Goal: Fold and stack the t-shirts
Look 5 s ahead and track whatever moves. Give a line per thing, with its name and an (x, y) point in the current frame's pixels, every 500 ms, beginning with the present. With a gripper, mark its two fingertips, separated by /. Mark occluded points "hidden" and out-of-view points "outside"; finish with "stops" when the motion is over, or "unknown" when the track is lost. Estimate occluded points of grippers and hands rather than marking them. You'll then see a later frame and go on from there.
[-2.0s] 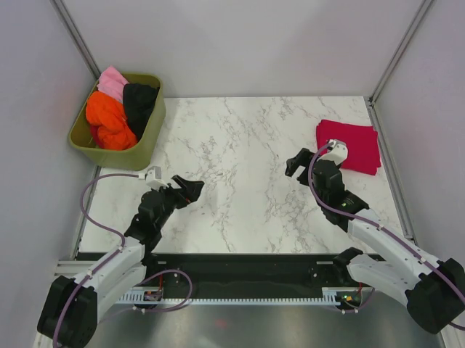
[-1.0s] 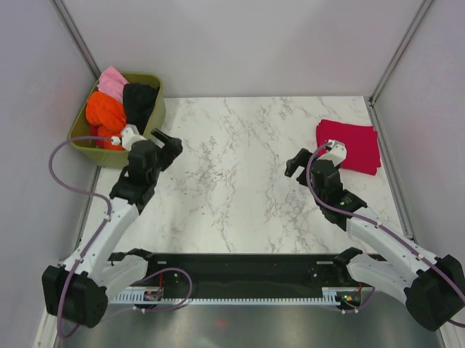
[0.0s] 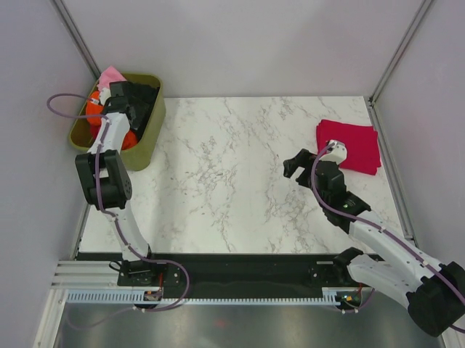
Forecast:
black t-shirt: (139, 107) (139, 107) (175, 79) (202, 162) (214, 198) (214, 198) (215, 198) (222, 195) (232, 192) (244, 191) (252, 191)
robot's left gripper: (140, 122)/(146, 110) (140, 102)/(140, 102) (160, 40)/(160, 40) (198, 102)/(214, 88) (199, 136)/(220, 126) (204, 170)/(225, 163) (203, 171)/(224, 166) (204, 173)/(225, 169) (213, 167)/(234, 166) (200, 173)/(221, 168) (200, 178)/(219, 172)
robot's right gripper: (285, 162)/(306, 169) (285, 162)/(306, 169) (285, 162)/(307, 169) (293, 158)/(315, 165) (272, 175)/(288, 177) (252, 186)/(265, 186) (252, 178)/(253, 178) (272, 164)/(272, 164) (284, 161)/(284, 161) (312, 161)/(312, 161) (333, 163)/(333, 163)

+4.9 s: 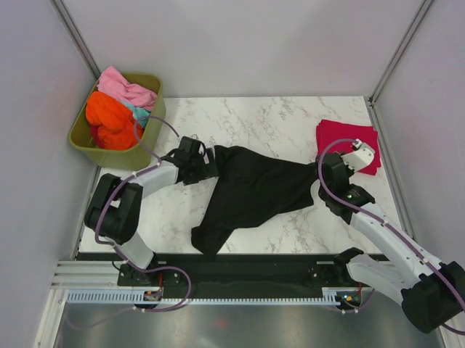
black t-shirt: (251, 191) (259, 193) (262, 194) (262, 194) (256, 168) (241, 150) (235, 175) (239, 178) (240, 161) stops
robot's left gripper: (198, 180)/(218, 174) (211, 162)/(228, 156) (230, 149)/(244, 142) (238, 150)/(238, 150) (210, 112)/(210, 112) (156, 107)/(156, 107) (124, 121)/(124, 121) (174, 128)/(174, 128) (163, 108)/(177, 95) (160, 153)/(175, 137) (172, 202)/(187, 187)
robot's right gripper: (330, 163)/(330, 163) (340, 165)/(340, 165) (338, 166)/(338, 166) (337, 166)/(337, 166) (334, 151)/(334, 151) (347, 129)/(347, 129) (357, 134)/(357, 134) (309, 129)/(309, 129) (291, 98)/(310, 107) (308, 155)/(323, 164) (313, 188)/(322, 193)

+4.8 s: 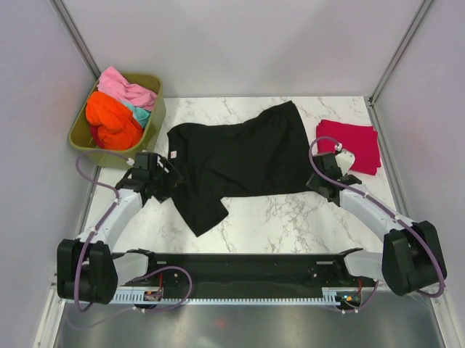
black t-shirt: (240, 161) (240, 161) (240, 161) (240, 161) (240, 161) (240, 161) (240, 160) (240, 158) (241, 155) (238, 148) (229, 138)
robot's left gripper: (173, 192)/(186, 179) (169, 204)/(184, 188) (176, 220)/(187, 209) (185, 234)/(196, 226) (190, 233)/(197, 227) (197, 226)/(197, 226) (197, 207)/(197, 207) (191, 205)/(191, 205) (186, 199)/(186, 199) (167, 150)/(167, 150) (164, 107)/(164, 107)
robot's right gripper: (313, 183)/(324, 189) (312, 187)/(320, 192) (313, 186)/(315, 187) (314, 186)/(314, 186) (315, 187)/(315, 187) (316, 186)/(316, 186) (312, 182)/(323, 189) (316, 188)/(320, 191) (322, 185)/(322, 185) (314, 157)/(314, 157) (302, 123)/(302, 123)

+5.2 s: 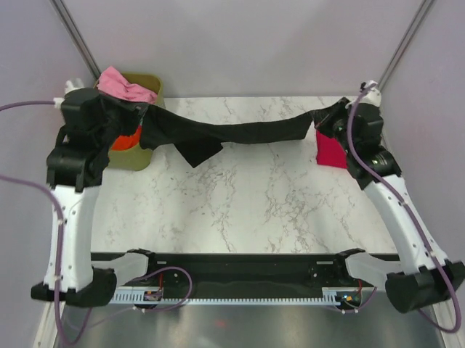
black t-shirt: (222, 133) (231, 145) (237, 172) (233, 96) (237, 92) (235, 125) (233, 148) (230, 160) stops
robot's left gripper: (146, 103)/(146, 103) (71, 87)/(71, 87) (148, 70)/(148, 70) outside (182, 74)/(182, 74) (177, 139)/(177, 139) (159, 180)/(159, 180) (153, 198)/(153, 198) (158, 193)/(158, 193) (165, 172)/(165, 172) (169, 159)/(169, 159)
robot's right gripper: (314, 112)/(314, 112) (395, 83)/(395, 83) (325, 83)/(325, 83) (337, 21)/(337, 21) (310, 94)/(310, 94) (307, 152)/(307, 152) (313, 185)/(313, 185) (315, 194)/(315, 194) (309, 178)/(309, 178) (307, 169)/(307, 169) (307, 166)/(307, 166)

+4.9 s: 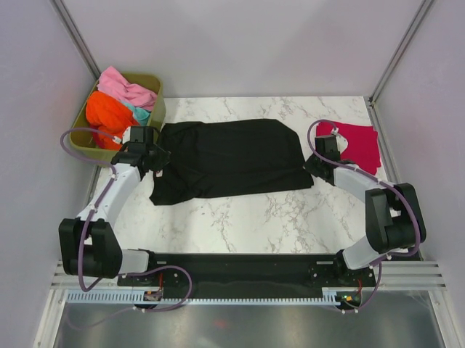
black t-shirt: (230, 159) (230, 158) (230, 158) (230, 157) (230, 157) (230, 157) (232, 158) (240, 159) stops
robot's left gripper: (168, 160)/(168, 160) (175, 151)/(175, 151) (181, 144)/(181, 144) (182, 143)/(185, 140) (179, 140)/(186, 134) (180, 168)/(188, 161) (176, 185)/(183, 178) (172, 200)/(179, 191) (177, 192)/(184, 183) (176, 192)/(176, 192) (170, 198)/(173, 193)
robot's right gripper: (307, 167)/(307, 167) (307, 168)/(307, 168) (307, 169)/(307, 169) (302, 166)/(310, 171) (300, 170)/(310, 177) (303, 179)/(313, 188) (322, 184)/(322, 184) (323, 184)/(323, 184) stops

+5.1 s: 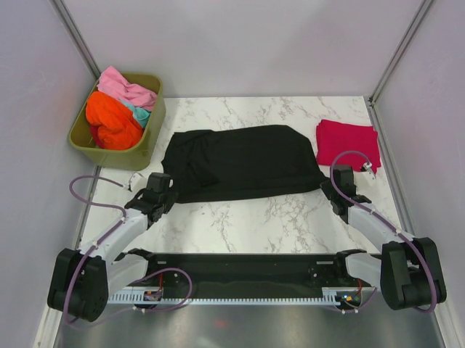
black t-shirt: (240, 164) (240, 164) (240, 164) (243, 160) (247, 155) (242, 155) (237, 129) (237, 130) (233, 145) (237, 159) (238, 171)
robot's left gripper: (170, 200)/(174, 194) (172, 205)/(178, 196) (176, 198)/(176, 198) (173, 168)/(173, 168) (141, 131)/(141, 131) (149, 115)/(149, 115) (148, 60)/(148, 60) (180, 120)/(180, 120) (177, 177)/(177, 177) (168, 187)/(168, 187) (162, 203)/(166, 198)
robot's right gripper: (326, 184)/(326, 184) (326, 184)/(326, 184) (326, 184)/(326, 184) (332, 160)/(332, 160) (371, 129)/(371, 129) (357, 111)/(357, 111) (346, 64)/(346, 64) (311, 121)/(311, 121) (309, 179)/(309, 179) (325, 187)/(325, 187) (327, 194)/(329, 196)

